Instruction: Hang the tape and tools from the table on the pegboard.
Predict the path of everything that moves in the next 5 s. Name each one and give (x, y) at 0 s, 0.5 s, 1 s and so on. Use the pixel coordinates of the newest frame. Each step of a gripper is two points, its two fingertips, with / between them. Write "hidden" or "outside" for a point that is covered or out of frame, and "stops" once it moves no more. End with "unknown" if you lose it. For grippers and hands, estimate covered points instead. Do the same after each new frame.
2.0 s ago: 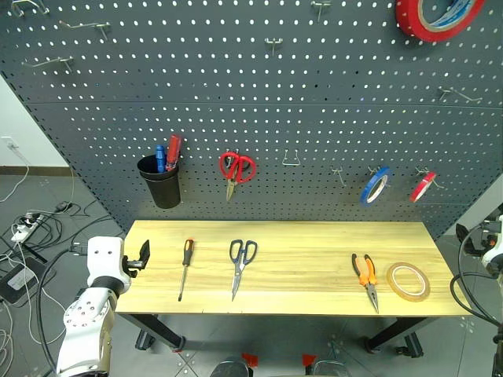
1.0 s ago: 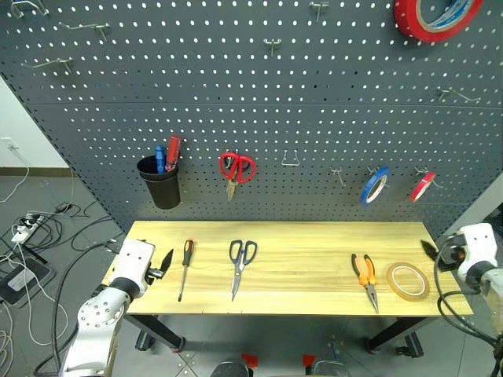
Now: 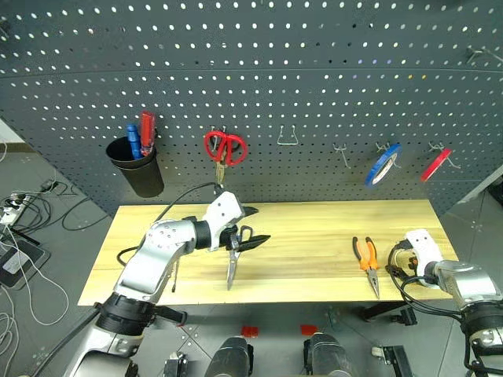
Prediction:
yellow tape roll: (411, 262) (407, 259) (397, 241) (375, 201) (339, 163) (336, 160) (334, 158) (330, 157) (333, 156) (338, 156) (336, 154)
orange-handled pliers: (368, 264) (365, 261) (363, 259) (362, 256) (363, 256) (363, 256) (362, 255) (359, 253) (357, 252) (301, 201) (277, 88)
blue-handled scissors: (237, 252) (235, 251) (234, 250) (233, 247) (233, 247) (233, 247) (232, 246) (230, 247) (229, 247) (231, 244) (230, 243)
left gripper: (271, 236)/(259, 210) (282, 241)/(271, 214) (285, 237)/(274, 211) (283, 221)/(268, 196) (268, 207)/(251, 182) (265, 207)/(250, 183) (254, 229)/(243, 203) (258, 234)/(249, 207) (255, 235)/(245, 209) (226, 222)/(207, 202) (229, 191)/(206, 173)
right gripper: (390, 268)/(413, 260) (390, 264)/(403, 259) (380, 250)/(388, 246) (353, 219)/(362, 214) (320, 185)/(328, 180) (318, 179)/(334, 167) (338, 234)/(372, 226) (350, 252)/(375, 247) (353, 254)/(366, 251) (298, 209)/(307, 206) (272, 104)/(282, 100)

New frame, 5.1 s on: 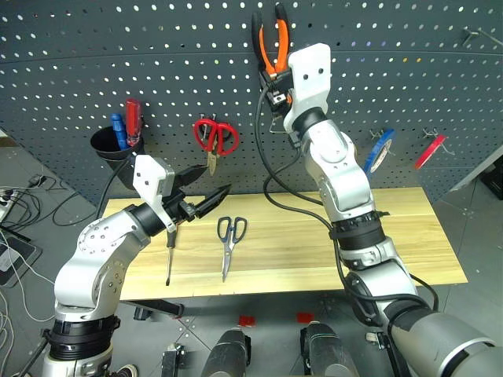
orange-handled pliers: (274, 63) (276, 99) (280, 112) (284, 116) (288, 115) stops
blue-handled scissors: (229, 243) (229, 242) (229, 242) (229, 242) (230, 240) (229, 240) (224, 231) (220, 196) (211, 158) (214, 147) (218, 146)
left gripper: (231, 185)/(208, 166) (236, 186)/(213, 166) (236, 205)/(210, 191) (232, 236)/(204, 229) (240, 254)/(215, 249) (231, 248)/(222, 247) (224, 243)/(217, 241) (217, 213)/(211, 212) (209, 180)/(202, 178) (213, 170)/(206, 168) (201, 193)/(185, 191)
right gripper: (270, 80)/(280, 76) (272, 117)/(281, 113) (266, 172)/(280, 159) (257, 247)/(275, 220) (248, 272)/(263, 240) (248, 257)/(265, 230) (256, 241)/(276, 214) (264, 217)/(285, 185) (263, 207)/(284, 171) (260, 200)/(282, 162) (248, 211)/(271, 176)

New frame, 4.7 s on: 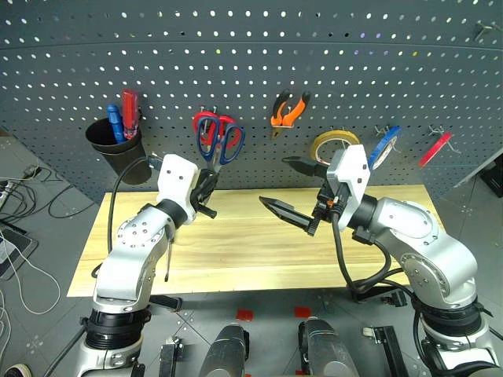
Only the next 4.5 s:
yellow tape roll: (336, 150) (341, 148) (344, 146) (342, 141) (341, 144) (347, 158) (340, 161) (329, 160) (323, 166) (321, 171)
orange-handled pliers: (286, 113) (289, 110) (290, 107) (286, 102) (286, 105) (303, 120) (294, 126) (283, 128) (279, 133) (277, 139)
blue-handled scissors: (218, 150) (218, 144) (217, 137) (212, 133) (212, 135) (234, 145) (228, 149) (217, 153) (216, 159) (219, 165)
black and orange screwdriver: (170, 246) (170, 242) (169, 240) (164, 239) (146, 245) (147, 185) (70, 51) (104, 94) (119, 129) (122, 148)
left gripper: (217, 172)/(210, 170) (191, 207)/(168, 205) (170, 231)/(135, 229) (167, 230)/(154, 229) (151, 234)/(142, 233) (152, 174)/(143, 171) (74, 42)/(60, 38) (107, 69)/(83, 60) (153, 108)/(114, 102) (190, 157)/(145, 155)
right gripper: (259, 197)/(281, 159) (242, 221)/(265, 188) (227, 237)/(251, 209) (221, 242)/(244, 212) (228, 234)/(247, 199) (241, 223)/(255, 182) (232, 183)/(252, 143) (222, 185)/(241, 143) (239, 182)/(261, 147) (273, 181)/(300, 158)

